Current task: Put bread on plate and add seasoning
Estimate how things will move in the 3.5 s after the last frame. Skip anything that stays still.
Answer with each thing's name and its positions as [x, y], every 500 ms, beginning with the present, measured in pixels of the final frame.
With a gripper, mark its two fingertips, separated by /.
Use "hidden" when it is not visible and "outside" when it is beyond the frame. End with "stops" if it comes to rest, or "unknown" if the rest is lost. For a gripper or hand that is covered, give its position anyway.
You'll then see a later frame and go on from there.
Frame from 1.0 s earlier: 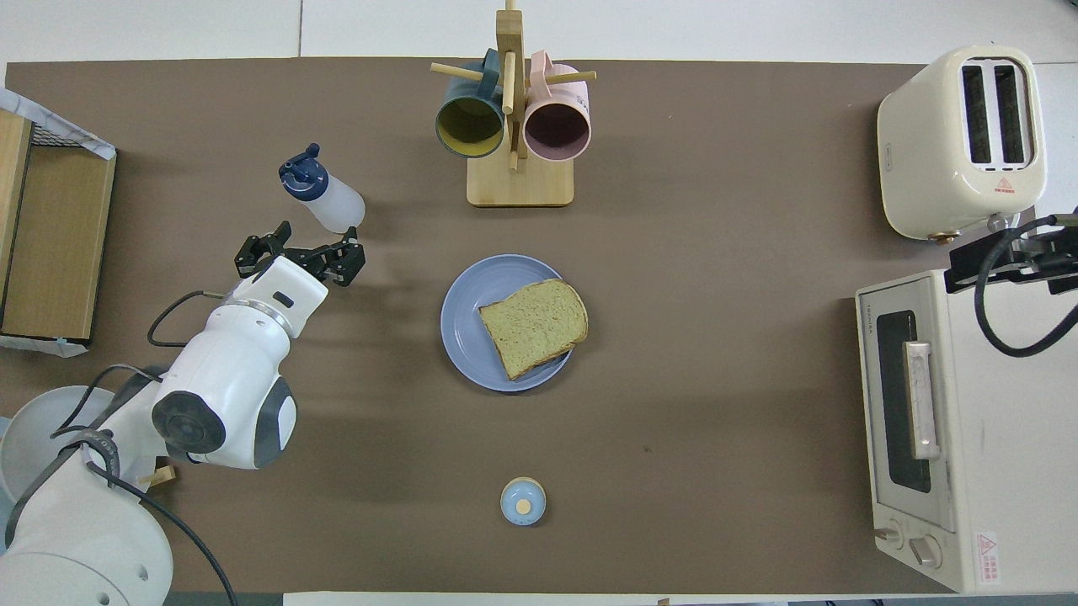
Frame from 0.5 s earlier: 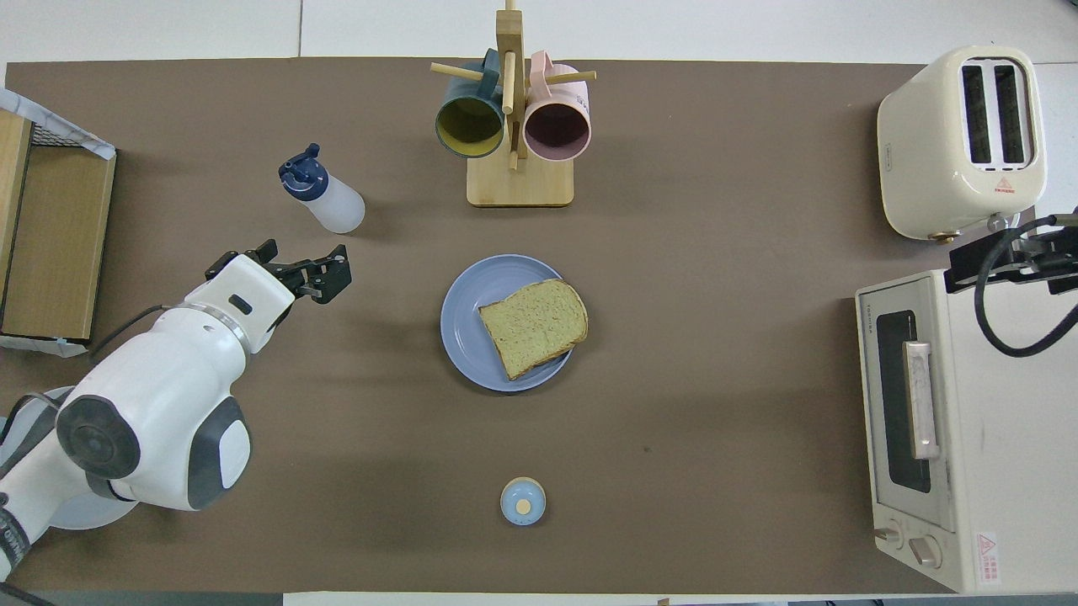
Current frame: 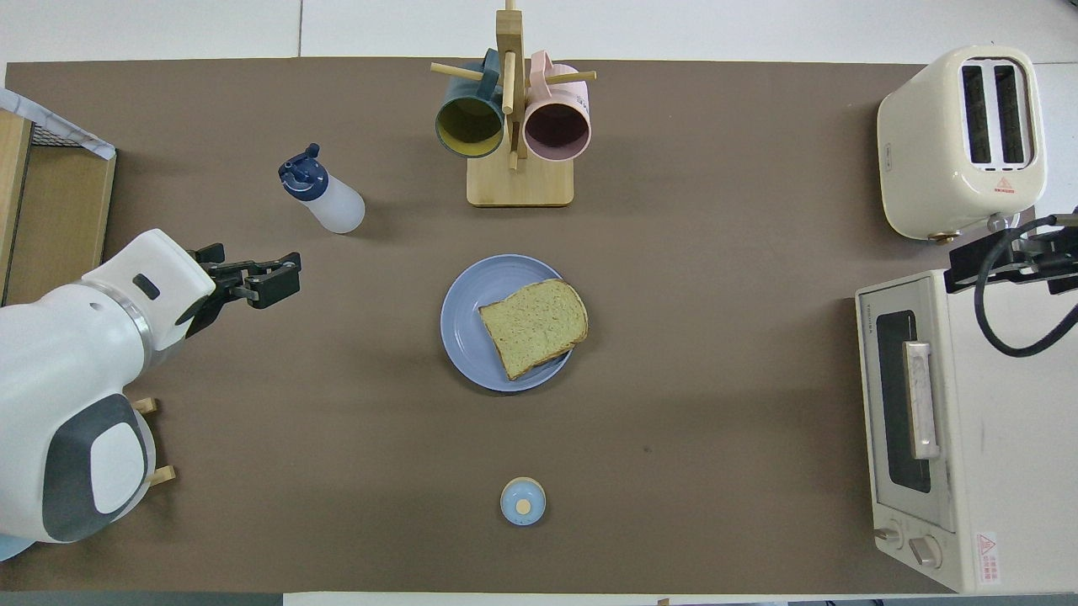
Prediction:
robot's left gripper: [291, 256]/[220, 249] [227, 249]/[143, 236] [152, 266]/[59, 255] [114, 303]/[19, 298] [105, 302]/[11, 303] [93, 277]/outside [102, 272]/[7, 275] [120, 290]/[27, 292]

